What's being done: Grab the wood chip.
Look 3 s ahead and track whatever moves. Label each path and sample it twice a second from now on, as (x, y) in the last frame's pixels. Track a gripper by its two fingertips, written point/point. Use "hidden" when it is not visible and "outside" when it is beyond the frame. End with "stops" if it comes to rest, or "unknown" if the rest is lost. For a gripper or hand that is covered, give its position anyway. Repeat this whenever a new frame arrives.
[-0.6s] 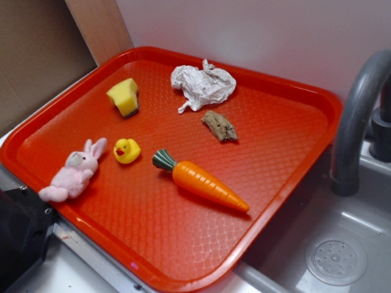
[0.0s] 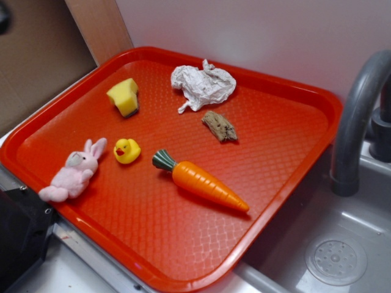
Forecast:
brown wood chip: (219, 126) (219, 126) (219, 126) (219, 126) (221, 126) (191, 103) (161, 81)
robot's right gripper: outside/(15, 29) (107, 64)/(163, 62) (150, 107)/(201, 93) (187, 122)/(233, 108) (208, 130)/(247, 118) (192, 124)/(218, 121) (175, 84)/(199, 91)

